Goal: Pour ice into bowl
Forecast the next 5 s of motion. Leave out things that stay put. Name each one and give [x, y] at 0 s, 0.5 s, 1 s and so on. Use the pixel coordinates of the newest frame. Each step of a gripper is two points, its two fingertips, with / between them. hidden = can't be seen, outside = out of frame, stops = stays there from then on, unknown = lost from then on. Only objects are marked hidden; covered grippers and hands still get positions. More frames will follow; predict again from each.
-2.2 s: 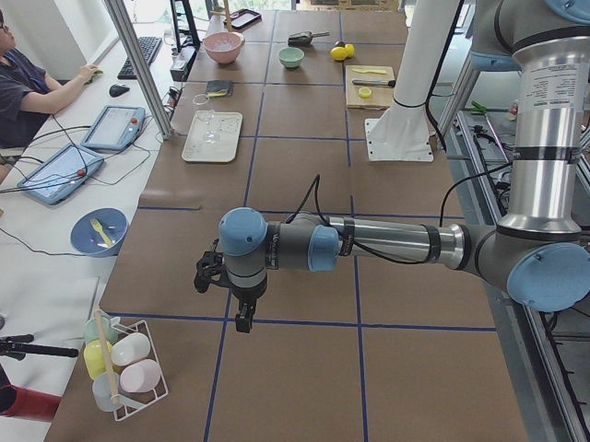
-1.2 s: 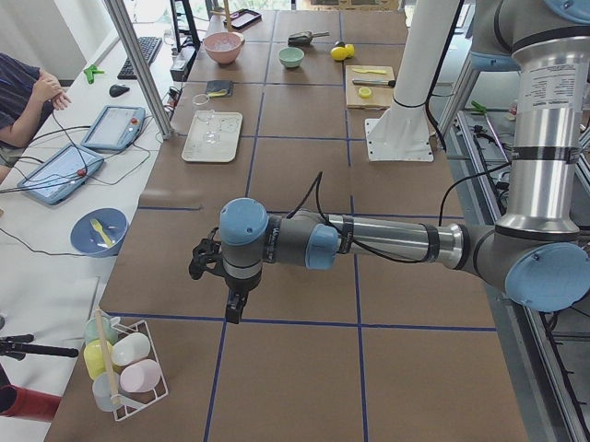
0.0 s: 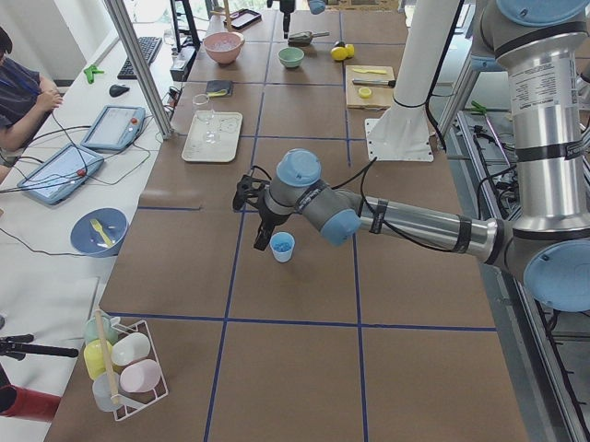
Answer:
green bowl: [291, 57] [291, 57] [291, 57] [292, 57] [295, 57] [292, 70] [287, 85] [285, 104] [284, 130] [284, 156] [285, 161]
robot's left gripper: [258, 245]/[268, 218] [283, 244]/[288, 217] [287, 245]/[290, 218] [289, 246]/[293, 219] [294, 248]/[296, 222] [308, 249]/[308, 225] [314, 250]/[314, 226] [313, 255]/[312, 232] [310, 257]/[309, 234] stops
robot's right gripper: [287, 40]/[288, 34] [288, 49]/[290, 42] [291, 56]/[292, 49] [292, 58]/[293, 55] [296, 57]/[296, 56] [293, 55]/[293, 55] [289, 77]/[289, 77] [295, 101]/[296, 101] [289, 137]/[290, 137] [289, 153]/[289, 152] [289, 156]/[293, 151]

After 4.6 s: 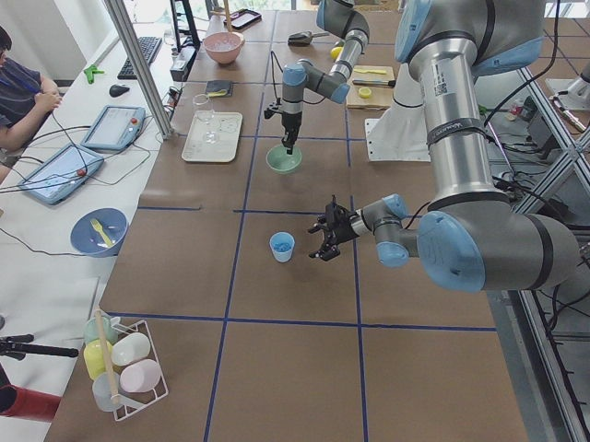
light blue cup: [282, 247] [282, 247] [282, 247] [282, 247] [282, 247] [282, 247] [280, 245] [279, 244] [276, 229] [273, 211] [270, 193]
robot's left gripper: [309, 256]/[309, 233] [308, 257]/[307, 235] [304, 260]/[304, 238] [301, 260]/[300, 238] [296, 261]/[295, 239] [289, 260]/[288, 238] [278, 258]/[277, 238] [275, 260]/[274, 240] [272, 257]/[272, 242] [265, 231]/[267, 217] [262, 206]/[266, 194]
robot's right gripper: [289, 153]/[290, 153] [289, 157]/[294, 150] [288, 155]/[296, 145] [288, 153]/[296, 143] [287, 143]/[295, 134] [282, 129]/[290, 119] [278, 125]/[286, 116] [277, 124]/[285, 115] [277, 124]/[285, 115] [282, 119]/[289, 110] [287, 111]/[293, 103]

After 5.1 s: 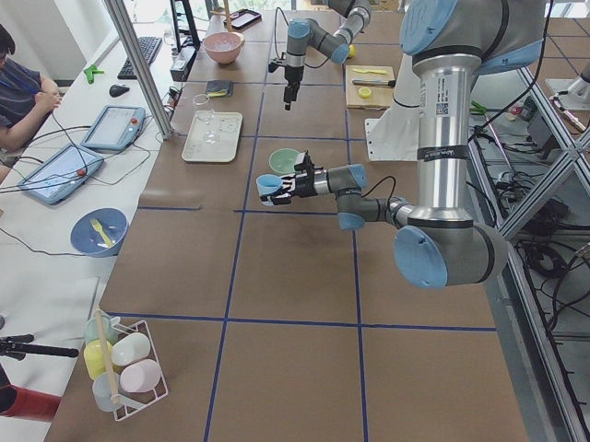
light blue cup: [269, 189] [268, 178] [266, 168] [265, 158] [268, 156] [272, 155] stops
robot's left gripper: [261, 200]/[265, 190] [258, 180]/[264, 173] [256, 173]/[262, 170] [256, 159]/[262, 159] [263, 154]/[268, 158] [264, 152]/[269, 162] [263, 148]/[267, 163] stops

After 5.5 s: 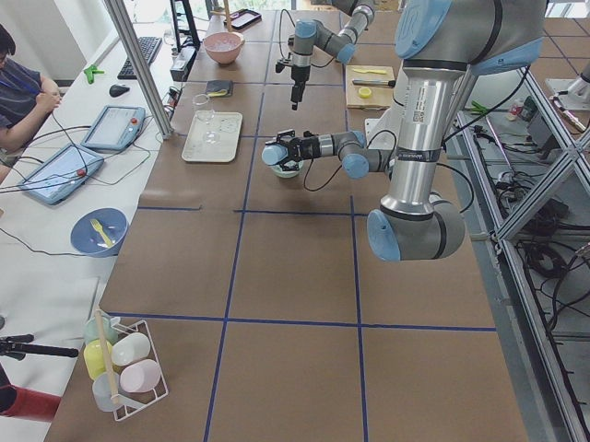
light blue cup: [274, 154] [275, 164] [275, 175] [277, 190] [280, 210] [283, 229] [286, 239] stops
robot's left gripper: [265, 146]/[268, 164] [265, 147]/[268, 165] [266, 161]/[269, 179] [268, 191]/[271, 209] [271, 223]/[273, 238] [273, 237]/[277, 246] [275, 239]/[280, 242] [276, 243]/[282, 239] [277, 247]/[283, 235] [279, 250]/[284, 234] [280, 252]/[283, 236]

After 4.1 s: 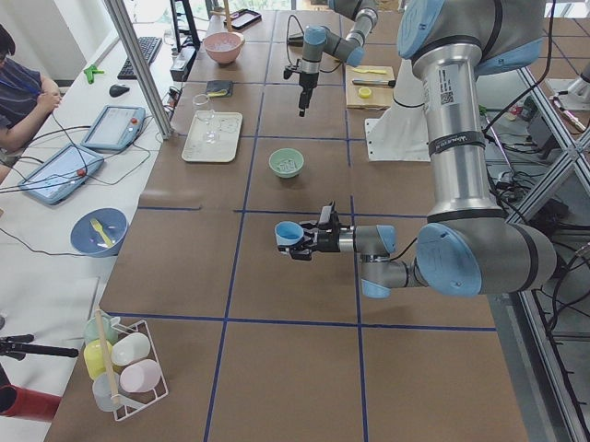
robot's left gripper: [278, 247]/[284, 233] [280, 251]/[284, 235] [279, 253]/[283, 236] [279, 254]/[283, 238] [280, 254]/[284, 238] [281, 255]/[285, 238] [282, 257]/[288, 237] [283, 258]/[289, 237] [285, 261]/[291, 240] [290, 267]/[297, 245] [297, 266]/[303, 244]
robot's right gripper: [302, 117]/[306, 109] [302, 117]/[306, 109] [303, 118]/[307, 110] [304, 118]/[308, 110] [304, 118]/[308, 111] [304, 118]/[308, 111] [304, 119]/[308, 111] [304, 119]/[308, 111] [305, 119]/[309, 112] [303, 129]/[308, 120] [299, 136]/[304, 127]

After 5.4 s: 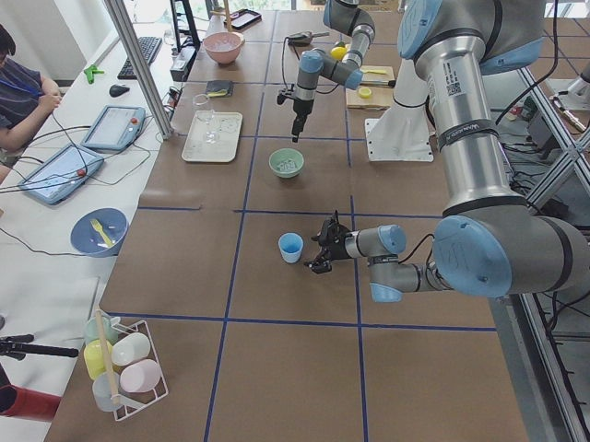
green bowl: [286, 163] [286, 163] [286, 163] [286, 160] [286, 154] [285, 133] [283, 100] [285, 81] [288, 63] [291, 53] [296, 55]
ice cubes: [287, 167] [287, 167] [287, 167] [287, 164] [287, 157] [286, 136] [284, 104] [286, 85] [289, 67] [292, 57] [296, 58]
robot's left gripper: [305, 264]/[312, 241] [313, 259]/[321, 235] [317, 255]/[324, 231] [321, 250]/[329, 226] [318, 238]/[324, 213] [293, 228]/[302, 205] [254, 222]/[267, 204] [227, 224]/[245, 206] [223, 236]/[240, 216] [224, 240]/[241, 220] [226, 241]/[242, 220]
robot's right gripper: [295, 142]/[300, 132] [290, 151]/[295, 140] [287, 156]/[293, 146] [291, 156]/[292, 154] [291, 152]/[291, 152] [291, 132]/[291, 132] [287, 98]/[288, 98] [277, 70]/[277, 70] [280, 51]/[280, 50] [295, 48]/[295, 47] [298, 49]/[298, 48]

